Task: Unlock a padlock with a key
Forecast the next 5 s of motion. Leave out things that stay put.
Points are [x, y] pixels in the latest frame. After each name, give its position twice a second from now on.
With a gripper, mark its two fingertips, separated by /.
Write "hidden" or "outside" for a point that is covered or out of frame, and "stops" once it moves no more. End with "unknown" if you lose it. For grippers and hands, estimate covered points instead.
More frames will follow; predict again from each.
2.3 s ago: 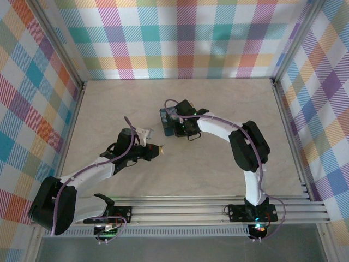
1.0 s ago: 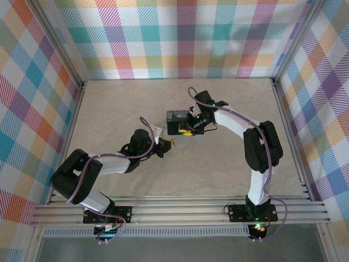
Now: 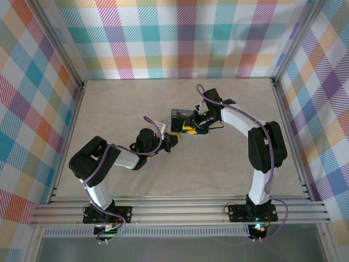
small silver keys: [182, 136] [183, 136] [184, 137] [185, 139] [185, 139] [186, 138] [187, 138] [186, 140] [185, 143] [183, 145] [183, 146]
robot's left gripper: [180, 135]/[180, 135] [181, 135]/[181, 135] [184, 136]/[184, 136] [183, 136]/[183, 136] [183, 137]/[183, 137] [184, 135]/[184, 135] [185, 135]/[185, 135] [187, 135]/[187, 135] [184, 140]/[184, 140] [183, 143]/[183, 143] [182, 144]/[182, 144]
robot's right gripper: [185, 127]/[187, 129] [186, 128]/[188, 129] [186, 127]/[189, 129] [186, 128]/[189, 130] [186, 129]/[189, 130] [187, 128]/[189, 130] [188, 129]/[190, 131] [188, 130]/[191, 131] [185, 134]/[188, 135] [182, 136]/[186, 138] [183, 138]/[190, 142]

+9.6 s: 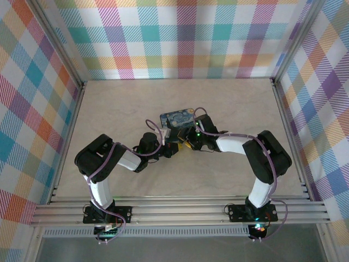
robot's left gripper: [180, 144]/[180, 144] [181, 146]/[181, 146] [182, 147]/[182, 147] [181, 148]/[181, 148] [180, 147]/[180, 147] [174, 143]/[179, 145] [171, 145]/[175, 145] [169, 146]/[173, 146] [164, 148]/[169, 148] [163, 149]/[168, 150] [162, 151]/[167, 151]
robot's right gripper: [180, 134]/[185, 140] [180, 136]/[184, 139] [181, 137]/[183, 139] [181, 139]/[183, 140] [180, 138]/[182, 140] [180, 138]/[181, 139] [181, 138]/[181, 138] [176, 138]/[184, 142] [174, 137]/[183, 140] [174, 137]/[183, 140] [174, 137]/[178, 138]

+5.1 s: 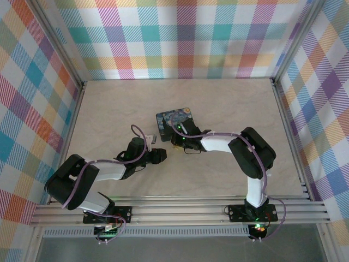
robot's left gripper: [162, 150]/[167, 151] [162, 146]/[166, 146] [166, 144]/[169, 144] [167, 144]/[170, 144] [170, 144]/[170, 144] [172, 143]/[172, 143] [174, 146]/[174, 146] stops
robot's right gripper: [174, 137]/[178, 138] [172, 138]/[175, 139] [170, 137]/[173, 139] [170, 138]/[173, 139] [170, 138]/[173, 140] [171, 136]/[173, 138] [171, 139]/[176, 143] [170, 135]/[178, 142] [177, 141]/[185, 147] [173, 139]/[180, 146] [173, 142]/[180, 148]

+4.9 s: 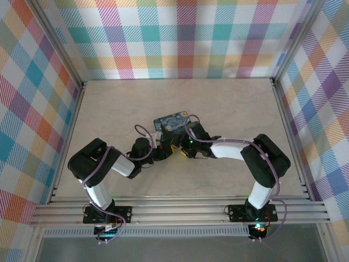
robot's left gripper: [174, 147]/[174, 147] [174, 148]/[174, 148] [174, 148]/[174, 148] [173, 149]/[173, 149] [169, 148]/[169, 148] [167, 146]/[167, 146] [168, 146]/[168, 146] [169, 147]/[169, 147] [171, 151]/[171, 151] [171, 150]/[171, 150] [161, 146]/[166, 147]
robot's right gripper: [173, 141]/[181, 148] [173, 142]/[178, 145] [174, 142]/[177, 144] [171, 143]/[175, 147] [171, 144]/[178, 150] [170, 140]/[176, 145] [171, 139]/[175, 144] [172, 140]/[174, 142] [172, 143]/[175, 145] stops

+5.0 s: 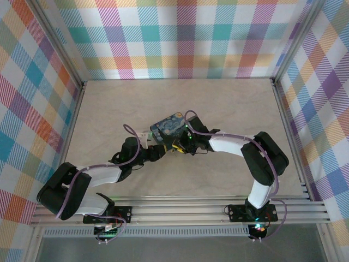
robot's left gripper: [161, 146]/[166, 147] [167, 153]/[170, 152] [170, 150]/[173, 148] [173, 150]/[175, 149] [177, 152]/[177, 152] [179, 155]/[179, 155] [175, 155]/[175, 155] [174, 152]/[174, 152] [178, 153]/[178, 153] [178, 152]/[178, 152] [171, 149]/[171, 149]
robot's right gripper: [175, 143]/[177, 145] [175, 143]/[177, 145] [175, 143]/[177, 145] [175, 143]/[177, 145] [177, 145]/[179, 147] [178, 147]/[182, 150] [177, 144]/[185, 150] [178, 146]/[184, 153] [177, 147]/[180, 151] [177, 145]/[182, 151] [187, 144]/[189, 147]

